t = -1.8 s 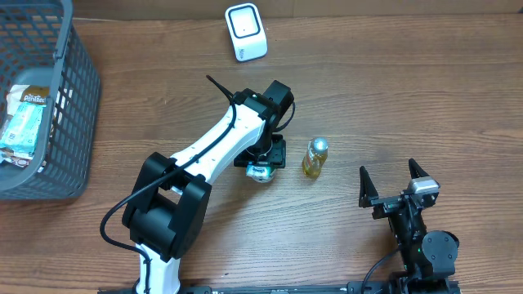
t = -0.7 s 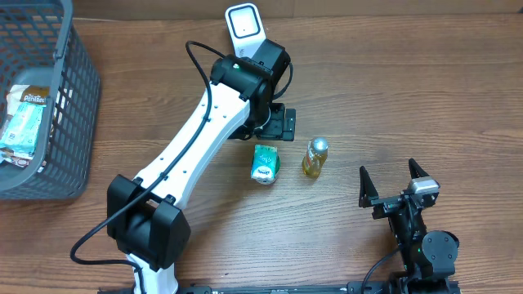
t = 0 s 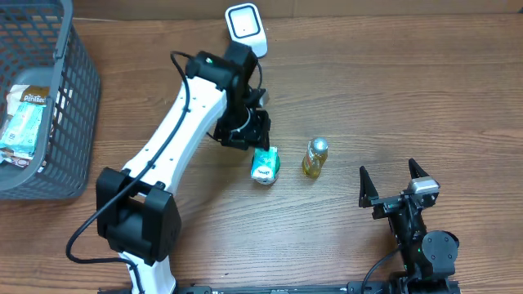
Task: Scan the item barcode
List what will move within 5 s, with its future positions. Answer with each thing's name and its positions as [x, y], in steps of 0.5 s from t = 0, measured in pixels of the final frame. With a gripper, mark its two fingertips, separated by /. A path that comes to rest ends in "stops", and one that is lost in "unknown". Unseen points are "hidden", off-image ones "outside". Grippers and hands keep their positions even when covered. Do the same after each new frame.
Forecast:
small teal tissue pack: [265, 163] [265, 164] [265, 164] [265, 162] [263, 149] [241, 141] [242, 159] [254, 174] [249, 195] [265, 209] [272, 201]
jar with green lid: [265, 170] [265, 170] [266, 169] [266, 169] [265, 170] [265, 170] [268, 171] [278, 176] [280, 177] [286, 179] [290, 172]
robot's left gripper: [248, 147]/[267, 148] [246, 166]/[265, 166] [250, 165]/[268, 165] [258, 167]/[264, 166] [258, 156]/[259, 156] [231, 144]/[232, 144] [236, 161]/[237, 161] [250, 176]/[251, 176] [245, 191]/[247, 191] [261, 214]/[262, 214] [267, 202]/[268, 202]

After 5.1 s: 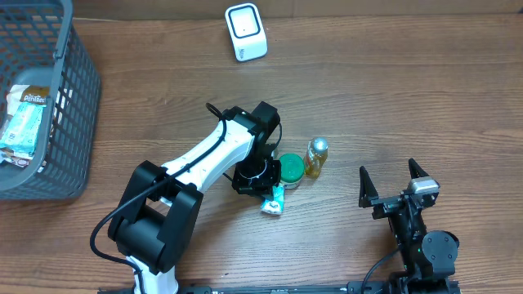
small teal tissue pack: [273, 198] [256, 193] [237, 179] [237, 176] [237, 176] [237, 176] hidden hidden [190, 173] stops
robot's left gripper: [268, 199]/[269, 199] [249, 197]/[249, 197] [227, 176]/[239, 176] [216, 175]/[243, 171] [222, 176]/[238, 174] [231, 181]/[232, 181] [209, 167]/[210, 167] [189, 171]/[190, 171] [187, 175]/[187, 175] [187, 173]/[190, 174] [190, 175]/[194, 176]

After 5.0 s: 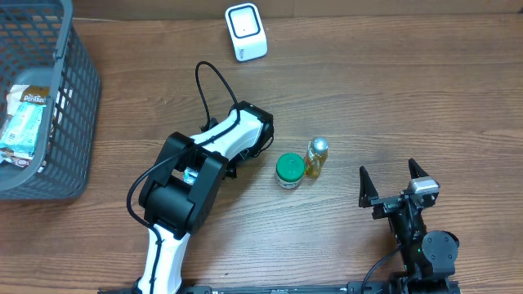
small teal tissue pack: [190, 172] [187, 171] [183, 170] [181, 170] [181, 170] [181, 170] [181, 171] [174, 139] [193, 131] [193, 136] [195, 140]
robot's left gripper: [190, 175]/[194, 176] [195, 167]/[200, 168] [195, 161]/[213, 163] [173, 145]/[194, 140] [169, 167]/[179, 162] [166, 178]/[178, 171] [174, 176]/[177, 175] [170, 144]/[170, 144] [191, 137]/[191, 137] [188, 144]/[188, 144] [191, 149]/[193, 150]

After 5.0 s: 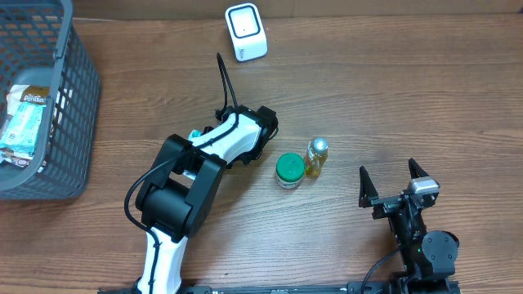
small teal tissue pack: [195, 140] [195, 140] [195, 145] [195, 149] [196, 151] [198, 152] [198, 151] [199, 149] [200, 149] [201, 150] [203, 152]
robot's left gripper: [191, 149]/[193, 150] [188, 150]/[196, 154] [185, 153]/[204, 159] [162, 130]/[203, 130] [178, 139]/[213, 148] [193, 152]/[205, 155] [191, 149]/[208, 154] [197, 146]/[208, 148] [196, 149]/[210, 152] [196, 149]/[214, 151] [200, 149]/[219, 151]

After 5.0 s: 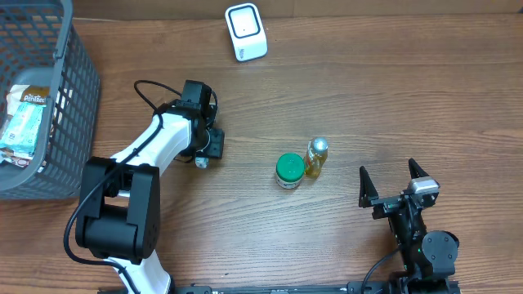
small teal tissue pack: [203, 152] [220, 156] [237, 161] [254, 165] stops
robot's left gripper: [200, 149]/[219, 151] [208, 163]/[218, 162] [243, 169]/[253, 168] [245, 173]/[263, 171] [238, 169]/[262, 165] [220, 107]/[251, 105] outside outside outside/[30, 107] [1, 121]/[49, 123] [24, 134]/[66, 140]

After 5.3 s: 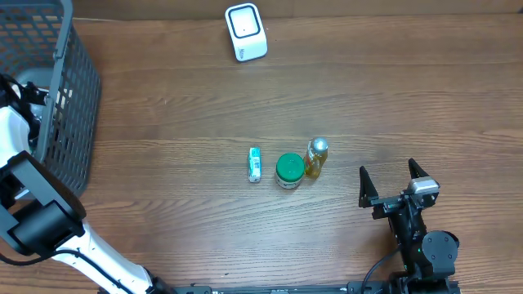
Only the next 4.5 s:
brown and white snack bag: [26, 127] [26, 127] [26, 127] [26, 127] [26, 127] [26, 125] [18, 113] [35, 101] [107, 114] [179, 126]
light teal wipes packet: hidden hidden [22, 128] [22, 128] [22, 128] [22, 127] [22, 127] hidden hidden [189, 134]
robot's left gripper: [23, 135]/[60, 141] [15, 143]/[47, 145] [12, 141]/[56, 143] [11, 127]/[55, 133] [6, 132]/[50, 136] [21, 136]/[40, 138] [23, 134]/[32, 134] outside [57, 76]/[69, 72] [171, 127]/[181, 125]

